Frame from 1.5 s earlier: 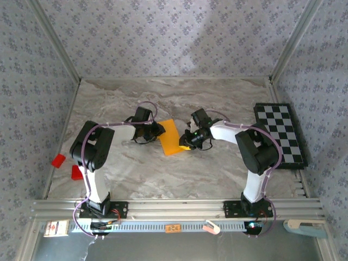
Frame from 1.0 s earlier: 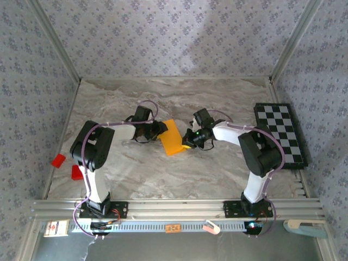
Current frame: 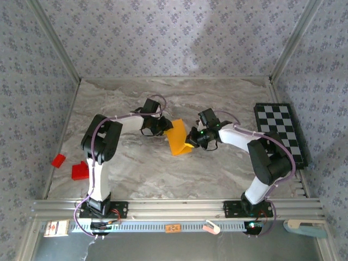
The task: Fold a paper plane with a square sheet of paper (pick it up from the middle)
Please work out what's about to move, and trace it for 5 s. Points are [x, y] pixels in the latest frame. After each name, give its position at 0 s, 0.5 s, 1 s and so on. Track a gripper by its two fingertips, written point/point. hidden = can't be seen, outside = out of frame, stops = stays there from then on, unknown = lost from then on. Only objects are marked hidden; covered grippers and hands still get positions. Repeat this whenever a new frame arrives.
robot's left gripper: [169, 131]/[172, 129] [170, 132]/[172, 130] [170, 132]/[172, 131] [170, 132]/[172, 131] [170, 132]/[172, 131] [170, 132]/[172, 131] [170, 132]/[172, 131] [170, 132]/[172, 131] [155, 123]/[160, 120] [165, 131]/[166, 130] [171, 138]/[171, 138]
robot's right gripper: [186, 143]/[186, 144] [176, 140]/[176, 140] [175, 139]/[175, 139] [175, 140]/[175, 140] [174, 139]/[174, 140] [174, 140]/[174, 140] [175, 140]/[175, 140] [175, 140]/[175, 140] [171, 138]/[175, 141] [174, 140]/[175, 141] [175, 140]/[175, 140]

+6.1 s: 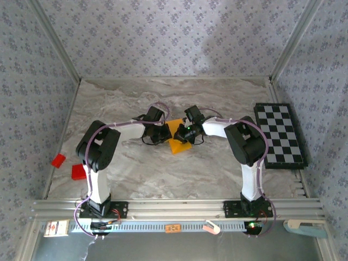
robot's left gripper: [170, 139]/[171, 139] [170, 139]/[170, 139] [170, 139]/[170, 139] [170, 139]/[170, 139] [170, 137]/[170, 137] [174, 142]/[175, 141] [175, 147]/[175, 147] [173, 150]/[174, 150] [165, 157]/[165, 157] [170, 147]/[171, 147] [171, 150]/[171, 150]

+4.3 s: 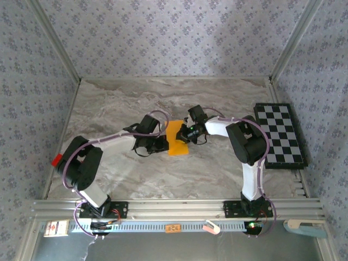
robot's left gripper: [168, 149]/[168, 149] [171, 150]/[171, 150] [171, 150]/[171, 150] [171, 150]/[171, 150] [171, 150]/[171, 150] [170, 150]/[170, 150] [170, 150]/[170, 150] [171, 150]/[171, 150] [176, 144]/[177, 143] [176, 148]/[176, 147] [165, 159]/[166, 158]
robot's right gripper: [177, 140]/[177, 141] [177, 140]/[177, 140] [176, 141]/[176, 141] [173, 144]/[174, 144] [175, 146]/[175, 146] [186, 136]/[186, 136] [184, 133]/[184, 133] [181, 138]/[181, 138] stops

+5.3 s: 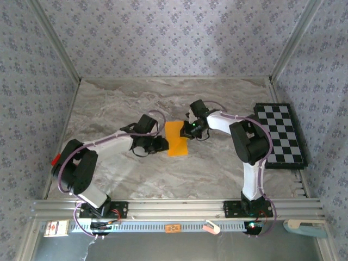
orange folded paper: [176, 138] [176, 138] [176, 138] [176, 138] [176, 138] [176, 138] [175, 136] [171, 122] [169, 112] [168, 112] [158, 111]
robot's left gripper: [164, 150]/[168, 149] [171, 139]/[173, 138] [167, 141]/[168, 140] [167, 141]/[168, 140] [167, 141]/[168, 140] [166, 140]/[168, 139] [160, 140]/[163, 137] [154, 128]/[163, 117] [164, 119]/[167, 111] [164, 116]/[166, 113] [158, 119]/[158, 118]
robot's right gripper: [181, 137]/[182, 137] [185, 131]/[190, 134] [181, 135]/[187, 138] [179, 138]/[185, 142] [177, 137]/[181, 139] [177, 138]/[179, 140] [177, 138]/[177, 138] [174, 119]/[174, 119] [172, 111]/[172, 111] [172, 111]/[172, 111] [182, 107]/[187, 113]

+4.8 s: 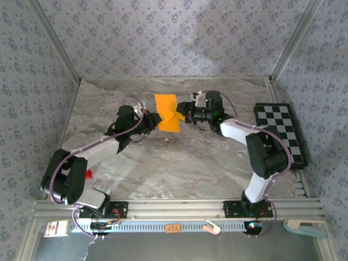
orange folded paper: [167, 113] [148, 109] [150, 117] [154, 126] [156, 132] [156, 132] [170, 134] [176, 135] stops
robot's left gripper: [163, 118]/[163, 118] [147, 115]/[148, 115] [147, 127]/[147, 127] [160, 136]/[168, 136] [140, 123]/[153, 116] [120, 132]/[135, 121] [125, 133]/[140, 123] [145, 140]/[159, 130] [157, 148]/[170, 138] [162, 148]/[170, 141] [165, 147]/[170, 142]
robot's right gripper: [174, 109]/[175, 113] [191, 109]/[200, 114] [201, 113]/[210, 118] [205, 115]/[214, 121] [180, 123]/[188, 126] [152, 131]/[161, 133] [167, 137]/[175, 138] [177, 130]/[184, 133] [179, 134]/[186, 136] stops

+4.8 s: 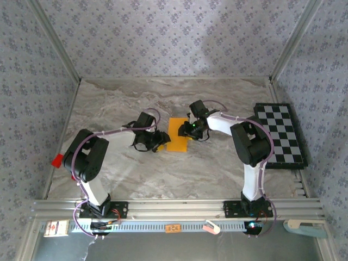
orange folded paper: [178, 135] [178, 135] [178, 135] [178, 135] [178, 135] [177, 134] [170, 132] [168, 131] stops
robot's left gripper: [164, 147]/[170, 143] [165, 148]/[170, 144] [168, 147]/[172, 143] [169, 145]/[172, 142] [169, 140]/[171, 138] [170, 138]/[170, 138] [163, 135]/[163, 135] stops
robot's right gripper: [180, 136]/[186, 138] [180, 136]/[186, 138] [180, 136]/[187, 138] [181, 136]/[187, 138] [181, 136]/[187, 138] [180, 135]/[187, 137] [176, 123]/[187, 121] [165, 143]/[174, 133] [164, 147]/[172, 138] [166, 144]/[170, 138] [166, 144]/[169, 139]

